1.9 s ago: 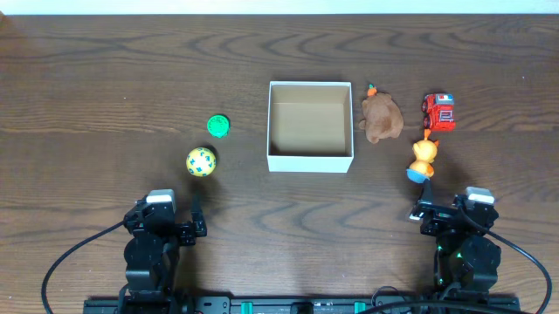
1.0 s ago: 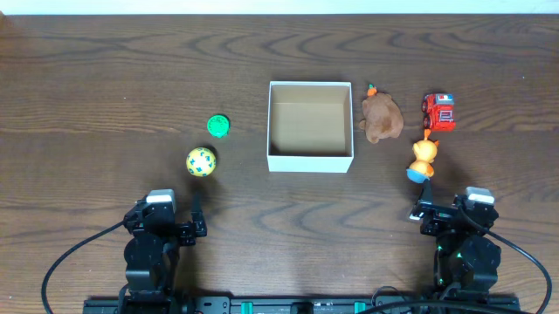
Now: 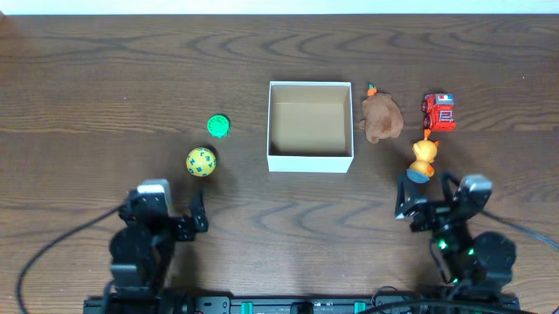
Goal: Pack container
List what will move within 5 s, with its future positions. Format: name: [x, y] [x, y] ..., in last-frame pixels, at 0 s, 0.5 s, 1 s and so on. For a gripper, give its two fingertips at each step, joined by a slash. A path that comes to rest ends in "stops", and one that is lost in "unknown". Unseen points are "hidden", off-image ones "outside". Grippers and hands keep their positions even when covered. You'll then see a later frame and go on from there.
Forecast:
brown capybara plush: [381, 116] [381, 116] [381, 116] [381, 117] [383, 89] [320, 83] [285, 106] [286, 110] stops
robot's left gripper: [156, 183]/[203, 185] [153, 133]/[202, 132] [141, 129]/[187, 123] stops
robot's right gripper: [402, 173]/[440, 171] [400, 104]/[444, 108] [379, 97]/[418, 100] [368, 116]/[392, 118] [372, 83]/[387, 83] [305, 87]/[319, 86] [272, 105]/[297, 105] [293, 84]/[323, 84] [433, 77]/[469, 92] [433, 103]/[465, 113] [429, 114]/[453, 120]

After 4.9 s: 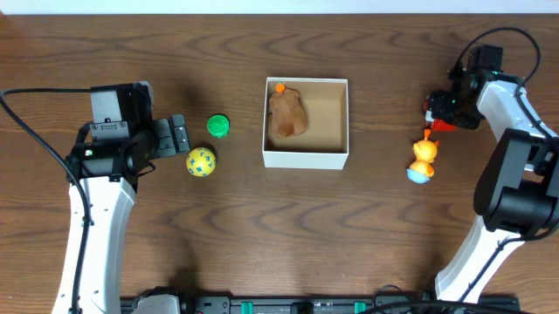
red toy truck: [439, 113] [434, 106] [379, 85] [327, 96] [320, 113] [325, 117] [325, 117] [325, 117] [325, 117] [325, 117] hidden
yellow and blue toy duck: [423, 159] [423, 159] [423, 159] [423, 159] [423, 159] [423, 159] [423, 159] [390, 139] [350, 115] [314, 101] [310, 124]
robot's right gripper: [428, 114]/[454, 120] [427, 116]/[451, 121] [378, 67]/[405, 66] [303, 112]/[327, 111] [301, 108]/[333, 109] [340, 89]/[375, 92] [424, 114]/[453, 126] [411, 156]/[426, 163] [400, 117]/[400, 117] [307, 101]/[307, 101] [315, 125]/[318, 118]

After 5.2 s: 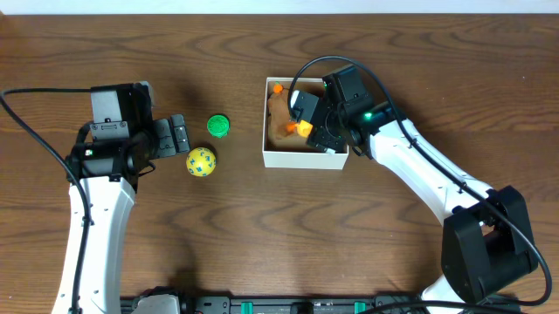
yellow and blue toy duck: [313, 131] [313, 145] stops
yellow ball with blue marks: [201, 161] [201, 161] [201, 161] [201, 161] [201, 162] [199, 162] hidden hidden [291, 141] stops
robot's left gripper: [140, 129]/[186, 124] [140, 129]/[186, 124] [143, 132]/[189, 126] [154, 132]/[198, 126] [182, 150]/[221, 146] [197, 160]/[213, 158] [235, 108]/[253, 112] [288, 116]/[317, 131] [269, 101]/[309, 119] [201, 99]/[240, 103] [197, 116]/[232, 116]
robot's right gripper: [310, 139]/[324, 107] [342, 86]/[383, 63] [435, 96]/[472, 120] stops

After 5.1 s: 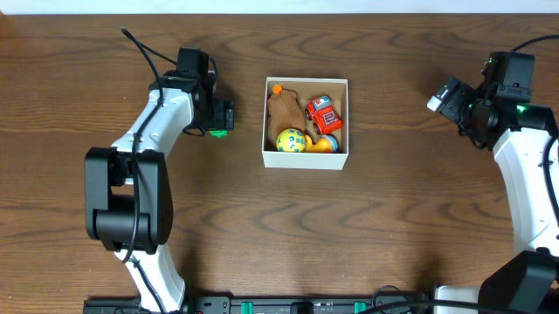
round green toy: [218, 126] [218, 126] [218, 126] hidden hidden hidden hidden [314, 133] stops
robot's left gripper: [197, 117]/[232, 117] [204, 118]/[233, 119] [209, 121]/[231, 121] [209, 123]/[228, 123] [290, 91]/[310, 101] [311, 111]/[344, 131] [276, 81]/[322, 105] [177, 97]/[238, 116] [128, 122]/[188, 125] [151, 174]/[200, 176] [159, 188]/[205, 190]

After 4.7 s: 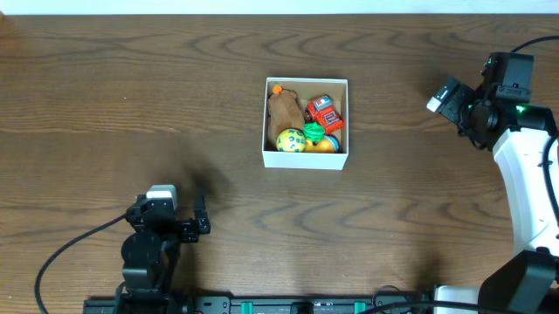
robot's right gripper: [436, 96]/[471, 122] [436, 96]/[471, 122] [436, 96]/[471, 122] [436, 97]/[471, 122] [434, 94]/[479, 111] [411, 165]/[460, 162] [405, 181]/[453, 177] stops

